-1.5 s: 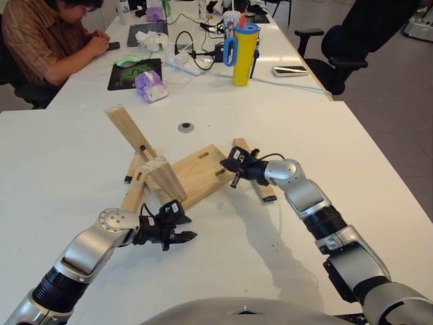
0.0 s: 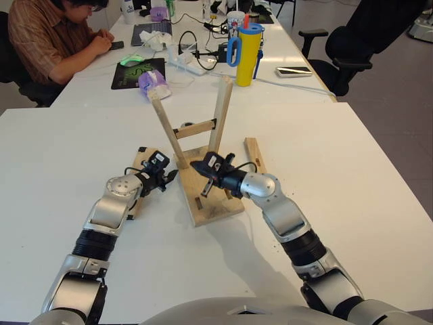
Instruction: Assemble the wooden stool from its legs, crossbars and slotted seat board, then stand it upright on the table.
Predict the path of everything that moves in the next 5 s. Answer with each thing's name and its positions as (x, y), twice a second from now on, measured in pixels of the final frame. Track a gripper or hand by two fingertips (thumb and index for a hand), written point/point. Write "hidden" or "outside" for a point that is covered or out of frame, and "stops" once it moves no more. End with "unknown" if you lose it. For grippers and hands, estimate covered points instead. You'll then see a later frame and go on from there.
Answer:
short wooden crossbar with black ends: (137, 165) (136, 165) (136, 165) (136, 165) (137, 164) (115, 110) (178, 26) (225, 47) (232, 69) (246, 103) (266, 140)
left gripper: (174, 170)/(178, 171) (151, 166)/(155, 166) (129, 162)/(132, 162) (132, 169)/(139, 170) (133, 169)/(140, 171) (108, 122)/(119, 122) (162, 36)/(179, 47) (209, 54)/(220, 70) (212, 60)/(225, 77) (204, 67)/(222, 85) (189, 76)/(210, 91)
right gripper: (190, 164)/(192, 162) (207, 160)/(209, 158) (224, 156)/(227, 154) (225, 158)/(227, 156) (226, 155)/(229, 153) (255, 114)/(260, 114) (232, 45)/(236, 44) (244, 9)/(254, 4) (249, 36)/(257, 30) (259, 76)/(266, 71) (276, 121)/(284, 118)

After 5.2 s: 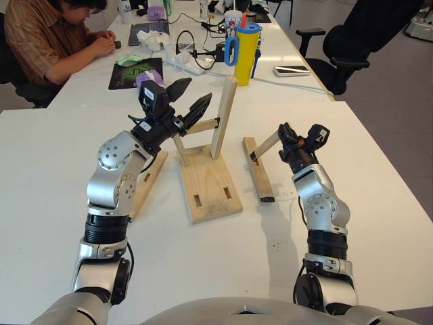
short wooden crossbar with black ends: (269, 143) (270, 145) (270, 145) (267, 145) (265, 147) stops
left gripper: (191, 79)/(212, 93) (198, 84)/(218, 100) (201, 86)/(220, 103) (195, 85)/(215, 101) (189, 85)/(209, 100) (189, 86)/(210, 101) (187, 85)/(208, 100) (186, 89)/(207, 103) (187, 115)/(205, 130) (188, 152)/(202, 168) (189, 189)/(198, 207)
right gripper: (279, 126)/(287, 123) (279, 128)/(286, 125) (275, 129)/(283, 126) (268, 129)/(276, 127) (266, 110)/(277, 109) (268, 56)/(286, 54) (259, 59)/(279, 55) (253, 91)/(270, 87) (253, 119)/(269, 115) (253, 147)/(271, 141) (254, 175)/(272, 167)

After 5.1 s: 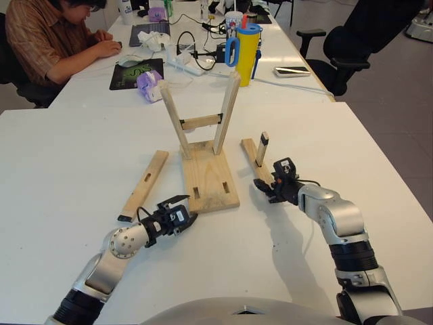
short wooden crossbar with black ends: (262, 150) (296, 103) (306, 78) (278, 83) (249, 89) (218, 96) (186, 104) (177, 116) (201, 137) (209, 143) (212, 146)
slotted wooden leg: (261, 171) (276, 123) (271, 99) (239, 111) (208, 120) (181, 122) (154, 125) (147, 132) (169, 147) (175, 150) (177, 151)
left gripper: (189, 196)/(198, 215) (183, 150)/(199, 166) (183, 118)/(202, 131) (193, 107)/(206, 115) (196, 100)/(205, 104) (172, 104)/(180, 110) (147, 109)/(155, 115) (143, 117)/(150, 126) (169, 131)/(175, 143) (176, 135)/(182, 148) (180, 136)/(185, 150)
right gripper: (254, 180)/(272, 173) (268, 136)/(286, 135) (269, 116)/(285, 118) (250, 135)/(262, 130) (233, 154)/(241, 143) (227, 173)/(234, 158) (222, 192)/(227, 173) (220, 203)/(224, 182) stops
hand on the right: (106, 37)/(113, 39) (77, 15)/(82, 15) (64, 2)/(69, 0) (78, 4)/(82, 1) (91, 7)/(95, 4) (100, 17)/(104, 16) (109, 27)/(113, 28) (114, 33)/(118, 37) stops

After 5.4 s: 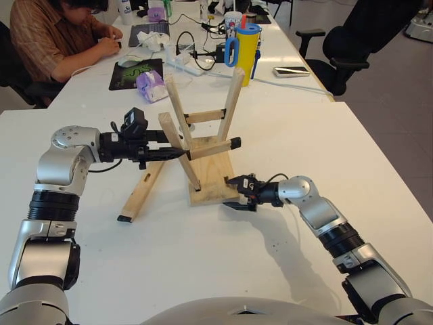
wooden stool seat with two braced legs: (208, 146) (211, 146) (214, 145) stops
short wooden crossbar with black ends: (214, 148) (213, 154) (211, 161) stops
slotted wooden leg: (143, 186) (143, 186) (143, 186) (140, 176) (136, 165) (131, 154) (170, 148) (219, 143) (268, 138) (283, 153) (280, 156)
left gripper: (182, 137)/(187, 152) (156, 151)/(170, 162) (131, 164)/(152, 171) (124, 167)/(146, 171) (122, 167)/(142, 168) (120, 167)/(137, 166) (148, 166)/(164, 169) (183, 165)/(198, 173) (219, 164)/(233, 177) (230, 175)/(244, 192) (237, 168)/(244, 183)
right gripper: (222, 203)/(225, 181) (219, 204)/(224, 183) (216, 205)/(223, 185) (216, 202)/(225, 182) (217, 198)/(227, 179) (218, 194)/(230, 175) (246, 173)/(250, 160) (281, 148)/(275, 144) (315, 123)/(300, 127) (311, 126)/(292, 123) (300, 131)/(289, 126)
hand on the left: (116, 42)/(120, 46) (111, 42)/(115, 47) (107, 42)/(111, 47) (107, 42)/(111, 47) (108, 41)/(112, 47) (109, 41)/(113, 46) (108, 41)/(112, 46) (106, 41)/(110, 46) (104, 42)/(108, 47) (108, 41)/(112, 46) (109, 41)/(113, 46)

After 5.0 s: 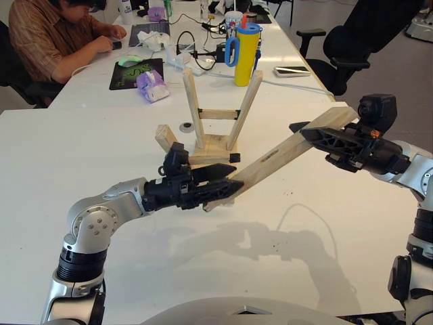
wooden stool seat with two braced legs: (216, 143) (216, 143) (216, 143) (215, 143) (212, 143) (204, 144) (196, 142) (195, 135) (198, 132) (200, 129) (200, 128)
short wooden crossbar with black ends: (212, 159) (212, 159) (212, 159) (211, 159) (209, 160) (200, 162) (188, 160) (183, 153) (183, 148) (183, 143) (189, 142)
slotted wooden leg: (177, 156) (177, 156) (177, 156) (176, 156) (174, 158) (165, 160) (153, 157) (150, 147) (151, 140) (152, 134) (156, 134)
slotted wooden leg: (280, 156) (269, 146) (261, 148) (252, 150) (245, 151) (235, 154) (222, 154) (216, 149) (215, 145) (214, 141) (219, 138)
left gripper: (237, 168)/(244, 183) (206, 191)/(219, 210) (209, 191)/(221, 211) (212, 191)/(223, 212) (212, 190)/(223, 211) (210, 188)/(220, 208) (189, 157)/(207, 180) (154, 105)/(187, 132) (159, 127)/(187, 151) (163, 150)/(187, 170) (174, 165)/(195, 178)
right gripper: (300, 131)/(289, 126) (274, 133)/(275, 123) (262, 140)/(262, 127) (250, 147)/(249, 132) (240, 151)/(238, 135) (227, 154)/(226, 137) (212, 155)/(213, 138) (205, 151)/(209, 133) (207, 148)/(213, 130) (209, 146)/(217, 127) (230, 132)/(238, 117)
hand on the left: (109, 41)/(113, 46) (108, 41)/(112, 47) (105, 42)/(109, 47) (103, 42)/(107, 48) (100, 43)/(104, 48) (100, 43)/(104, 49) (103, 44)/(107, 49) stops

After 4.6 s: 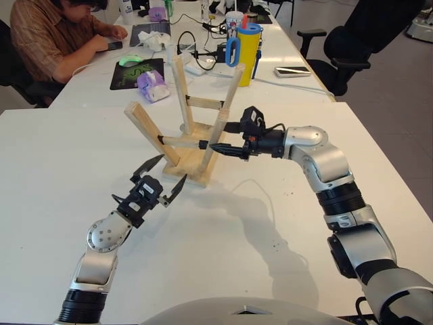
wooden stool seat with two braced legs: (200, 129) (200, 128) (204, 126) (208, 126) (209, 126) (209, 126) (209, 126) (210, 124) (210, 122) (210, 119) (214, 127)
short wooden crossbar with black ends: (183, 142) (190, 141) (192, 140) (196, 138) (197, 138) (197, 138) (196, 138) (200, 137) (205, 135) (207, 132) (197, 137)
slotted wooden leg: (152, 133) (157, 135) (161, 133) (165, 131) (166, 131) (166, 131) (166, 131) (170, 130) (174, 129) (177, 131) (171, 129)
slotted wooden leg: (214, 140) (220, 137) (222, 136) (226, 135) (226, 135) (226, 135) (226, 135) (231, 133) (236, 129) (237, 123) (225, 136)
left gripper: (164, 154)/(187, 174) (176, 167)/(196, 179) (180, 166)/(200, 178) (184, 165)/(204, 176) (185, 164)/(205, 175) (184, 165)/(205, 175) (184, 164)/(204, 174) (185, 168)/(208, 179) (138, 155)/(164, 160) (147, 129)/(172, 133) (152, 146)/(174, 152)
right gripper: (209, 146)/(218, 127) (232, 126)/(239, 113) (202, 83)/(206, 78) outside (213, 70)/(217, 68) (233, 75)/(237, 74) (232, 137)/(235, 135) (216, 148)/(219, 146) (233, 158)/(236, 156) (245, 115)/(249, 112) (226, 124)/(229, 121)
hand on the left: (104, 41)/(108, 47) (104, 42)/(109, 47) (109, 41)/(113, 46) (113, 41)/(117, 46) (115, 43)/(119, 48) (116, 45)/(120, 49) (116, 44)/(120, 48) stops

